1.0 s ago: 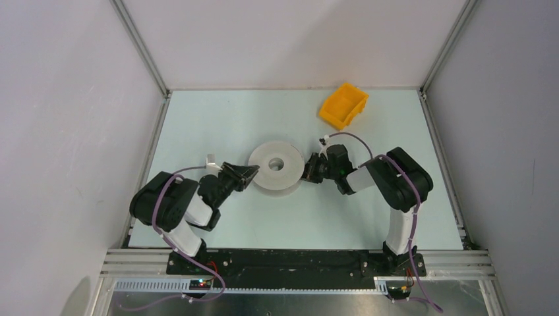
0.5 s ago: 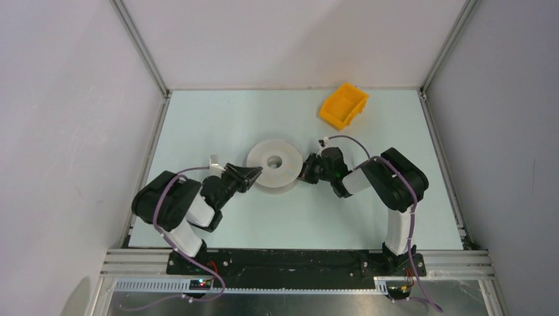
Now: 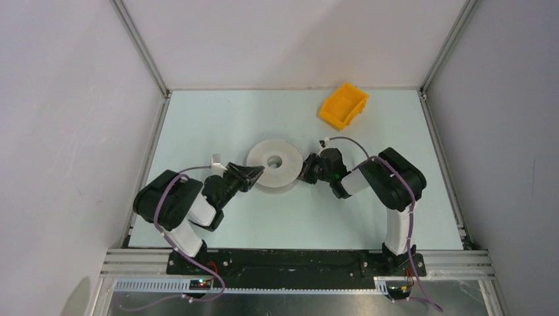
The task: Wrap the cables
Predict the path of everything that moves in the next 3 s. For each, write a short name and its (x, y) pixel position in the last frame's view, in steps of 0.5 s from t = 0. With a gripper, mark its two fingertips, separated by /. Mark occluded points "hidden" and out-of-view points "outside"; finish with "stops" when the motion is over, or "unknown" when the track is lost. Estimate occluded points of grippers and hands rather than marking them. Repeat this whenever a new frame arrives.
robot's left gripper: (262, 169)/(263, 166) (263, 168)/(264, 165) (263, 167)/(264, 164) (261, 162)/(262, 159) (246, 147)/(250, 145) (223, 158)/(242, 164) (221, 173)/(241, 180)
robot's right gripper: (289, 173)/(289, 173) (289, 173)/(289, 173) (296, 174)/(297, 174) (305, 171)/(306, 171) (323, 166)/(330, 164) (333, 182)/(352, 173) (338, 187)/(358, 180)

